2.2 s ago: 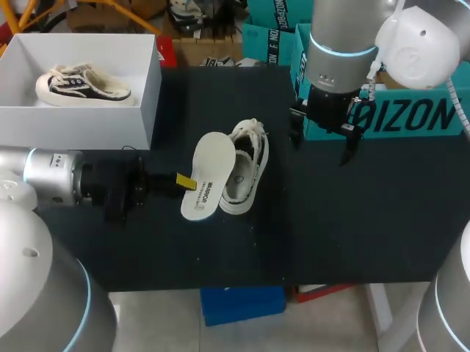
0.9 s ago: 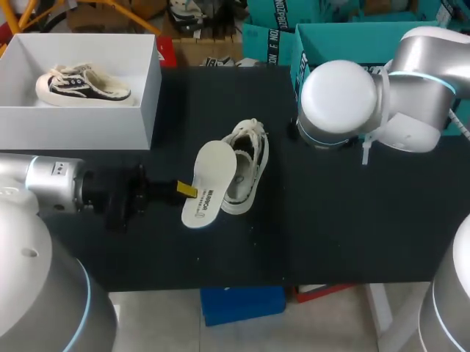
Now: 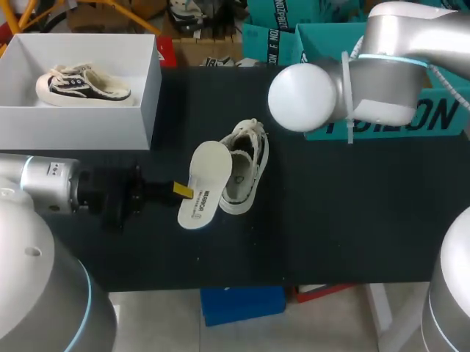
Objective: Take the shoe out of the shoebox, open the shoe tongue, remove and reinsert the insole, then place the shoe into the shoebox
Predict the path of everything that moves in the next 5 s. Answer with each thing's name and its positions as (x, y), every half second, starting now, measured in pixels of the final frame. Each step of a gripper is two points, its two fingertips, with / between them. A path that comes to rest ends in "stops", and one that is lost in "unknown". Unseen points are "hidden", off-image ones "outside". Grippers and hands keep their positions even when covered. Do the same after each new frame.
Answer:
robot's right gripper: (314, 100)/(350, 100) (325, 90)/(360, 85) (313, 87)/(348, 84) (317, 76)/(354, 82) (329, 77)/(366, 81) (346, 80)/(384, 81) (335, 73)/(371, 70) (333, 58)/(364, 60) (333, 40)/(359, 48) (336, 39)/(359, 50) (338, 36)/(365, 38)

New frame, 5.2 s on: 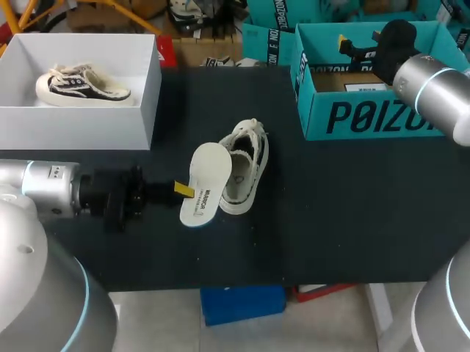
white insole: (206, 183) (206, 182) (207, 181) (208, 179) (208, 178) (209, 177) (215, 170) (222, 165) (228, 164) (226, 164) (220, 166)
robot's left gripper: (196, 191)/(196, 192) (194, 190)/(193, 191) (196, 188)/(196, 189) (198, 187)/(198, 188) (199, 186)/(199, 187) (199, 184)/(199, 185) (200, 183)/(200, 184) (215, 166)/(215, 167) (218, 169)/(218, 170) (216, 168)/(216, 169) (211, 171)/(211, 172)
robot's right gripper: (340, 36)/(370, 31) (347, 39)/(377, 21) (347, 41)/(369, 10) (346, 34)/(374, 13) (340, 40)/(366, 18) (342, 50)/(358, 17) (352, 75)/(354, 39) (360, 81)/(365, 45) (359, 66)/(374, 33) (342, 46)/(363, 22) (329, 45)/(348, 22)

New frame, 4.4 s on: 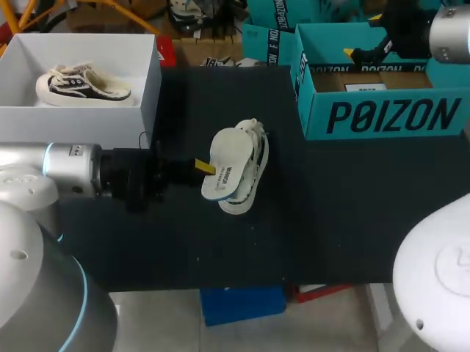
white insole: (228, 164) (222, 166) (215, 165) (212, 168) (210, 166) (211, 165) (211, 165) (211, 165) (210, 164) (211, 165) (214, 166)
robot's left gripper: (217, 169)/(217, 169) (211, 171)/(212, 172) (204, 171)/(204, 172) (202, 173)/(202, 174) (199, 171)/(200, 172) (201, 171)/(201, 172) (196, 169)/(196, 170) (195, 171)/(195, 171) (200, 170)/(200, 171) (201, 170)/(201, 171) (204, 171)/(204, 171)
robot's right gripper: (345, 49)/(366, 22) (334, 46)/(353, 23) (328, 40)/(346, 17) (321, 26)/(345, 13) (322, 12)/(348, 6) outside/(351, 6) outside outside/(354, 1) (330, 2)/(352, 13) (332, 10)/(359, 21) (339, 16)/(373, 23)

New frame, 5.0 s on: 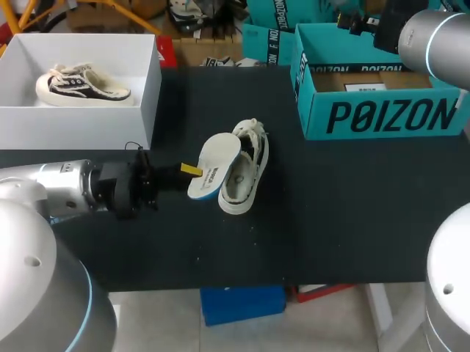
robot's right gripper: (339, 16)/(373, 23) (337, 14)/(371, 22) (333, 11)/(365, 21) (331, 19)/(366, 24) (332, 56)/(370, 59) (332, 84)/(372, 87) (329, 93)/(369, 95) (325, 111)/(366, 109) (320, 131)/(362, 133) (301, 156)/(344, 152) (290, 159)/(333, 157)

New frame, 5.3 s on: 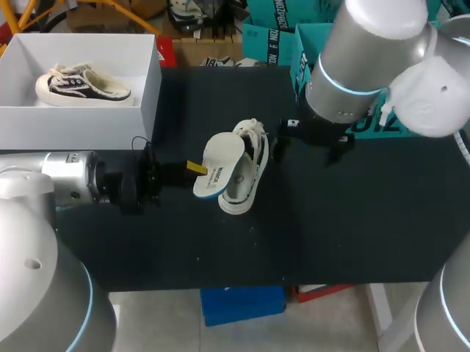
white insole: (220, 164) (220, 164) (221, 165) (222, 165) (223, 171) (222, 178) (225, 186) (228, 188) (224, 193) stops
robot's left gripper: (209, 169)/(209, 170) (210, 169)/(210, 170) (210, 169)/(211, 170) (212, 170)/(212, 171) (212, 177)/(212, 177) (212, 188)/(212, 189) (216, 197)/(216, 197) (219, 199)/(219, 199) (213, 204)/(213, 204) stops
robot's right gripper: (280, 160)/(321, 163) (276, 152)/(311, 164) (273, 154)/(297, 170) (277, 153)/(291, 172) (266, 155)/(275, 175) (253, 158)/(261, 178) (238, 163)/(245, 183) (233, 169)/(240, 187) (242, 171)/(246, 183) (240, 173)/(244, 183) (240, 179)/(240, 180)

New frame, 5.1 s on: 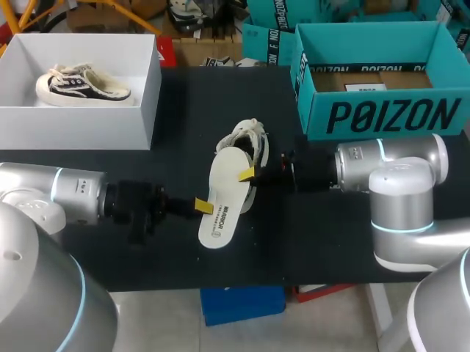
white insole: (225, 196) (225, 196) (225, 196) (225, 198) (225, 201) (225, 201) (225, 201) (225, 201) (225, 201) (222, 199) (201, 202)
robot's left gripper: (215, 207)/(215, 207) (215, 206)/(215, 207) (215, 205)/(215, 206) (214, 192)/(211, 208) (203, 175)/(202, 198) (206, 172)/(206, 191) (214, 173)/(214, 189) (219, 173)/(218, 184) (226, 176)/(225, 182) (223, 178)/(223, 179) (207, 175)/(206, 177)
robot's right gripper: (240, 179)/(240, 180) (239, 179)/(240, 180) (239, 179)/(239, 179) (239, 179)/(239, 180) (239, 179)/(239, 180) (239, 179)/(239, 180) (239, 179)/(239, 180) (239, 179)/(239, 180) (239, 179)/(239, 180) (238, 176)/(240, 183) (239, 163)/(251, 183)

